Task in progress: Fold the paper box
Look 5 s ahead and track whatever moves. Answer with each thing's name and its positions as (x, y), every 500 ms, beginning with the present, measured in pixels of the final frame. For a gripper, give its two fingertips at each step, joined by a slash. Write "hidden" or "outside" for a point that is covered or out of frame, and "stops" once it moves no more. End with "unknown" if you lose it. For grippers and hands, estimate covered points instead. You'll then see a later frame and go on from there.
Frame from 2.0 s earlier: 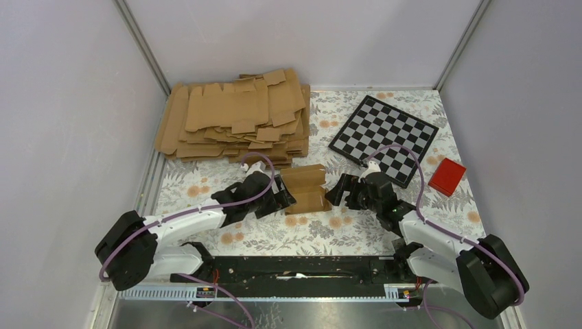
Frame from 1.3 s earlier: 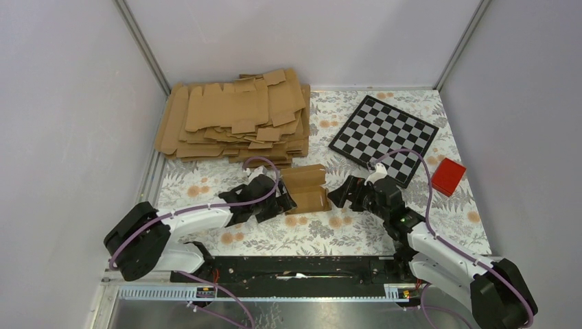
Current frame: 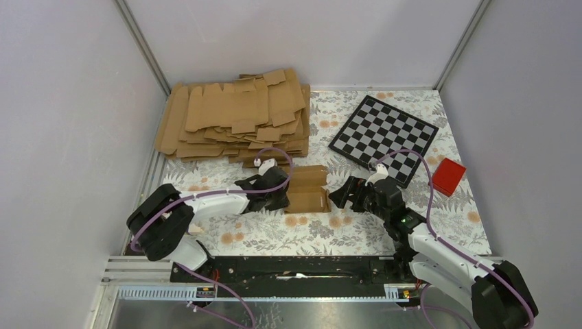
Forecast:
robot's left gripper: (284, 204)/(288, 203) (285, 203)/(286, 203) (293, 194)/(294, 194) stops
robot's right gripper: (330, 195)/(348, 196) (330, 195)/(348, 197) (333, 199)/(351, 200) (328, 198)/(347, 201) (333, 193)/(352, 197) (335, 196)/(340, 198) (327, 193)/(335, 196) stops

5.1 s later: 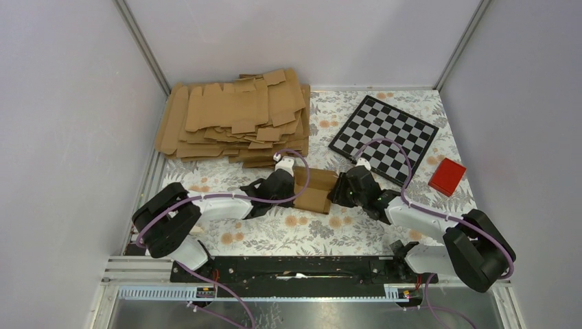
robot's left gripper: (294, 196)/(294, 196) (295, 195)/(295, 196) (292, 196)/(293, 196) (293, 196)/(293, 196) (297, 191)/(298, 191) (299, 191)/(299, 192) (299, 192)/(299, 192) (296, 196)/(296, 196) (290, 200)/(290, 200) (287, 206)/(287, 206) (294, 203)/(294, 203)
robot's right gripper: (329, 196)/(335, 197) (333, 196)/(335, 196) (329, 197)/(335, 197) (332, 195)/(332, 195) (335, 191)/(335, 191) (335, 194)/(340, 194) (325, 195)/(344, 197) (326, 198)/(349, 198) (327, 195)/(349, 192) stops

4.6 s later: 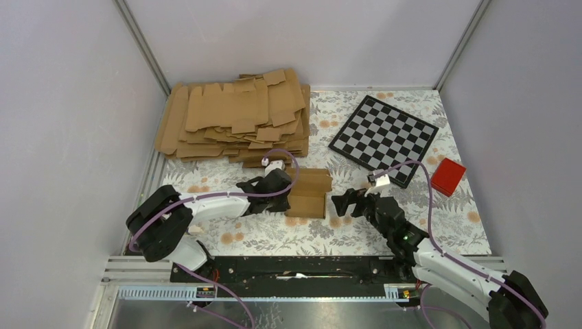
robot's left gripper: (288, 206)/(288, 206) (296, 201)/(296, 201) (292, 201)/(293, 201) (293, 199)/(293, 199) (292, 202)/(292, 202) (292, 202)/(292, 202) (291, 204)/(292, 204) (293, 206)/(294, 206) (282, 198)/(299, 199) (276, 180)/(289, 180) (296, 172)/(298, 173)
robot's right gripper: (333, 196)/(354, 191) (333, 195)/(352, 190) (325, 180)/(344, 178) (330, 187)/(349, 184) (329, 187)/(347, 182) (324, 185)/(340, 179) (330, 184)/(334, 183) stops

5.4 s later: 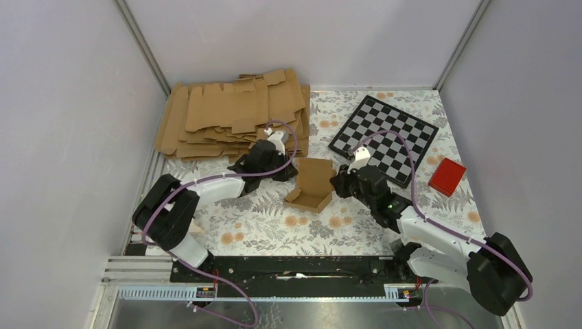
robot's left gripper: (298, 172)/(298, 172) (295, 170)/(295, 170) (291, 167)/(291, 167) (289, 165)/(289, 165) (289, 168)/(289, 168) (295, 171)/(295, 171) (299, 177)/(299, 177) (300, 180)/(300, 180) (303, 182)/(303, 182) (302, 188)/(302, 188) (294, 183)/(304, 186)
robot's right gripper: (331, 179)/(334, 178) (331, 176)/(337, 175) (327, 171)/(334, 170) (329, 164)/(329, 164) (328, 168)/(328, 168) (331, 169)/(331, 169) (333, 173)/(333, 173) (328, 174)/(339, 174) (324, 181)/(350, 175) (319, 183)/(342, 171) (312, 178)/(334, 163)

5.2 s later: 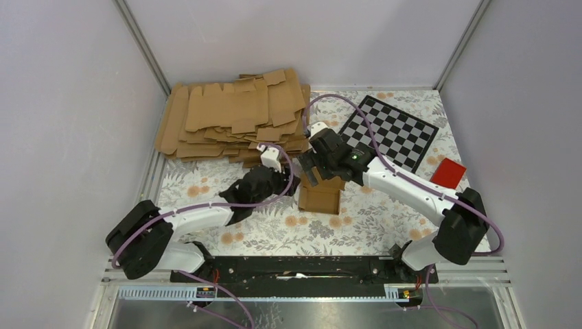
robot's left gripper: (287, 176)/(300, 179) (299, 165)/(308, 168) (299, 175)/(304, 177) (303, 174)/(305, 174) (305, 174)/(305, 174) (304, 175)/(305, 175) (301, 175)/(305, 177) (300, 174)/(301, 175) (300, 172)/(300, 172) (297, 165)/(297, 165) (300, 177)/(300, 177)
robot's right gripper: (313, 175)/(336, 162) (338, 170)/(357, 167) (341, 175)/(353, 173) (340, 175)/(348, 174) (341, 177)/(346, 177) (336, 176)/(347, 175) (339, 177)/(339, 177) (338, 177)/(338, 177) (337, 176)/(337, 176) (333, 165)/(333, 165) (334, 173)/(334, 173)

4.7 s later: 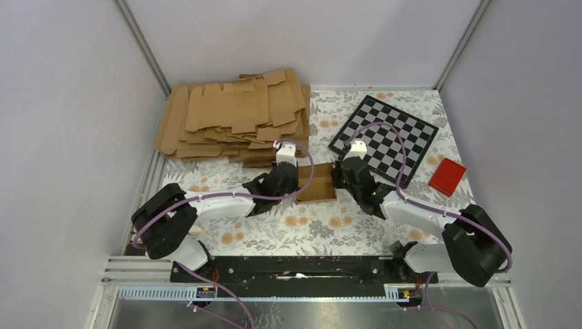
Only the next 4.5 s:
brown cardboard box: (316, 182) (319, 185) (321, 188) (321, 190) (322, 191) (322, 193) stops
robot's left gripper: (297, 174)/(297, 174) (301, 178)/(301, 178) (302, 183)/(302, 183) (304, 184)/(304, 184) stops
robot's right gripper: (332, 171)/(332, 171) (336, 174)/(336, 174) (337, 182)/(337, 182) (325, 188)/(346, 185) (329, 177)/(352, 185) (329, 173)/(346, 193) (329, 180)/(343, 202) (335, 181)/(346, 204) (333, 184)/(341, 209) (335, 188)/(339, 204)

